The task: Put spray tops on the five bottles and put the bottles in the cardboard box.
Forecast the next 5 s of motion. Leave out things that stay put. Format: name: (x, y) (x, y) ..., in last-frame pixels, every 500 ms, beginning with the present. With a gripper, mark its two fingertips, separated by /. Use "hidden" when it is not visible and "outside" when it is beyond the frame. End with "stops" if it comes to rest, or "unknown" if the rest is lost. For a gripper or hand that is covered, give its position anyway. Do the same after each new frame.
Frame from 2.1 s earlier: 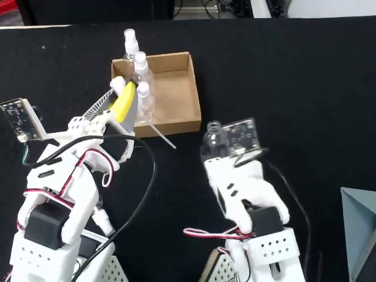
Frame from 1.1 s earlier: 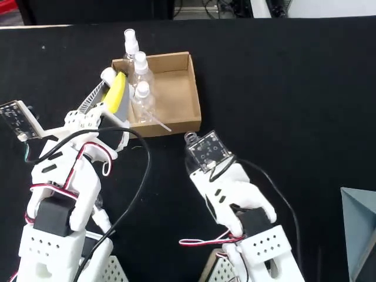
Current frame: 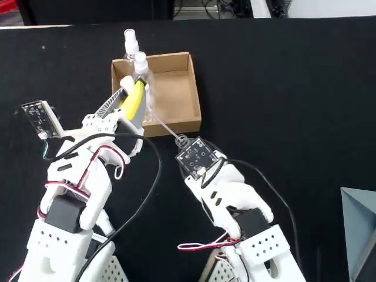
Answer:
white spray top with tube: (140, 98) (140, 98) (142, 99) (145, 100) (149, 103) (155, 108) (165, 119) (173, 126) (177, 132) (178, 136) (177, 137)
clear plastic bottle: (194, 158) (194, 157) (194, 157) (193, 156) (193, 155) (193, 154) (192, 152) (192, 151) (192, 152) (191, 154) (190, 155)
left gripper: (126, 86)/(140, 80) (126, 86)/(140, 80) (128, 87)/(143, 82) (130, 89)/(145, 83) (136, 94)/(151, 88) (144, 100)/(160, 94) (153, 106)/(168, 102) (163, 112)/(179, 109) (164, 118)/(183, 116) (165, 119)/(188, 118) (153, 110)/(181, 108)
right gripper: (179, 162)/(203, 140) (179, 162)/(203, 139) (178, 161)/(202, 139) (178, 160)/(202, 138) (178, 159)/(202, 138) (177, 157)/(201, 139) (176, 155)/(200, 137) (173, 153)/(198, 131) (173, 156)/(197, 134) (173, 158)/(196, 136) (173, 159)/(196, 137)

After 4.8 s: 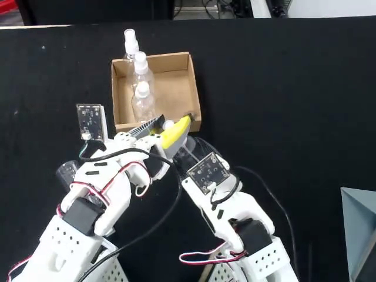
white spray top with tube: (177, 137) (177, 137) (177, 135) (178, 132) (181, 134) (190, 143) (191, 149) (203, 144) (206, 143) stops
clear plastic bottle: (190, 155) (189, 155) (190, 154) (191, 152) (192, 149) (192, 148) (190, 150) (202, 148) (205, 147) stops
left gripper: (163, 115)/(192, 115) (137, 102)/(166, 98) (131, 101)/(159, 95) (130, 102)/(158, 97) (139, 107)/(167, 105) (157, 115)/(184, 119) (163, 118)/(189, 124) (145, 110)/(173, 112) (115, 104)/(144, 101) (90, 113)/(117, 108) (81, 128)/(107, 122)
right gripper: (173, 159)/(196, 137) (173, 159)/(196, 137) (172, 157)/(196, 135) (172, 153)/(197, 132) (173, 153)/(198, 130) (175, 156)/(199, 132) (175, 160)/(198, 135) (187, 153)/(212, 133) (190, 151)/(216, 133) stops

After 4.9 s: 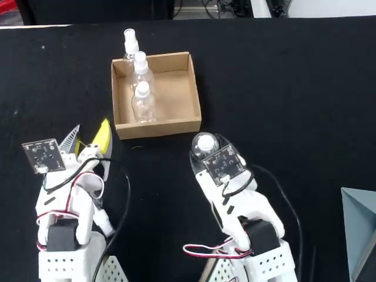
white spray top with tube: (206, 144) (206, 147) (209, 145) (209, 118) (195, 82) (184, 66) (177, 54) (174, 51) (174, 49) (177, 47) (179, 46)
clear plastic bottle: (205, 148) (206, 151) (208, 150) (207, 129) (194, 96) (183, 82) (176, 72) (173, 70) (173, 68) (177, 68) (179, 68)
left gripper: (80, 125)/(106, 119) (88, 140)/(112, 134) (83, 140)/(107, 134) stops
right gripper: (190, 152)/(216, 134) (190, 156)/(216, 139) (193, 154)/(220, 135) (191, 132)/(220, 109) (181, 100)/(207, 87) (171, 82)/(195, 72) (164, 73)/(187, 63) (161, 74)/(184, 64) (161, 73)/(184, 63) (164, 70)/(187, 62) (166, 69)/(190, 61)

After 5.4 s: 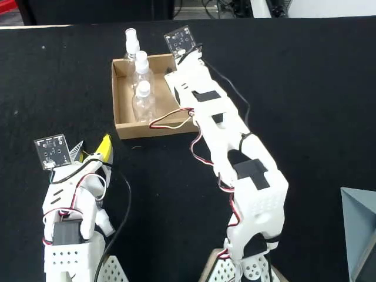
clear bottle with white sprayer: (85, 197) (85, 197) (85, 197) (85, 197) (85, 197) (85, 197) (85, 197) (85, 197) (85, 197) (88, 195) (96, 190)
left gripper: (83, 140)/(107, 134) (83, 140)/(107, 134) (76, 143)/(100, 135) (69, 146)/(92, 137) (59, 152)/(82, 141) (35, 163)/(57, 147) (6, 189)/(16, 172) (0, 203)/(6, 186) (0, 214)/(4, 197) (0, 220)/(3, 203) (0, 220)/(3, 203)
right gripper: (167, 69)/(193, 61) (169, 77)/(195, 66) (173, 82)/(199, 70) (177, 86)/(203, 74) (179, 92)/(205, 78) (157, 114)/(180, 96) (126, 144)/(144, 121) (104, 166)/(122, 145) (86, 187)/(104, 167) (77, 197)/(96, 179) (84, 191)/(103, 174)

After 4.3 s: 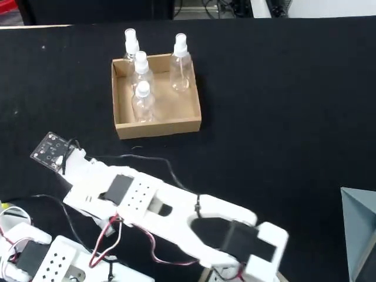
clear bottle with white sprayer: (85, 197) (93, 192) (101, 187) (108, 183) (113, 186) (123, 182) (138, 170) (154, 164) (170, 157) (170, 165) (170, 171)
right gripper: (75, 200)/(93, 180) (82, 193)/(100, 176) (88, 187)/(107, 172) (94, 182)/(113, 168) (98, 183)/(117, 168) (108, 174)/(130, 164) (132, 160)/(154, 155) (165, 164)/(179, 150) (197, 167)/(204, 146) (200, 157)/(217, 145) (199, 150)/(224, 146)

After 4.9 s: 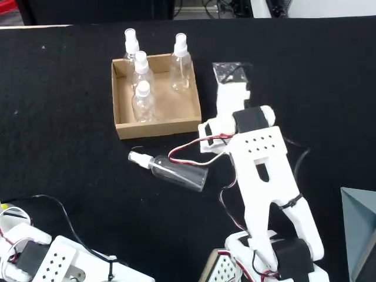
clear bottle with white sprayer: (170, 171) (170, 171) (170, 171) (170, 171) (169, 174) (168, 176) (167, 179) (161, 169) (154, 158) (151, 145) (164, 119)
right gripper: (201, 148)/(228, 145) (189, 157)/(210, 147) (177, 167)/(192, 149) (164, 176)/(175, 151) (167, 181)/(175, 157) (169, 186)/(176, 163) (171, 192)/(176, 169) (159, 180)/(168, 157) (148, 169)/(161, 145) (141, 156)/(159, 131) (154, 133)/(179, 109)

